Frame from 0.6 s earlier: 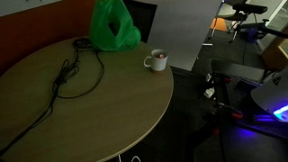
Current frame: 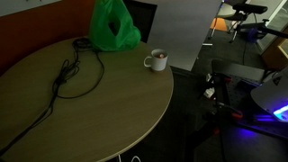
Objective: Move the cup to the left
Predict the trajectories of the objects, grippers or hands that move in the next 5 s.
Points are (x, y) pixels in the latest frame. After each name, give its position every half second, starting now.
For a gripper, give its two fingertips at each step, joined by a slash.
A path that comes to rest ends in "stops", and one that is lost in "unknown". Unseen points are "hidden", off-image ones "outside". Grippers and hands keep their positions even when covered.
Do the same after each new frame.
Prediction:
white mug: (157, 60) (157, 60) (157, 60) (157, 60) (157, 60) (157, 60) (157, 60) (157, 60) (156, 59) (152, 65) (144, 75)
gripper: outside (214, 1)/(209, 5) (179, 23)/(168, 28) (162, 41)/(149, 46) (158, 49)/(145, 54) (159, 53)/(147, 59) (155, 59)/(149, 62) (154, 59)/(153, 60) (154, 57)/(153, 58) (150, 60)/(148, 61) (142, 73)/(141, 74)

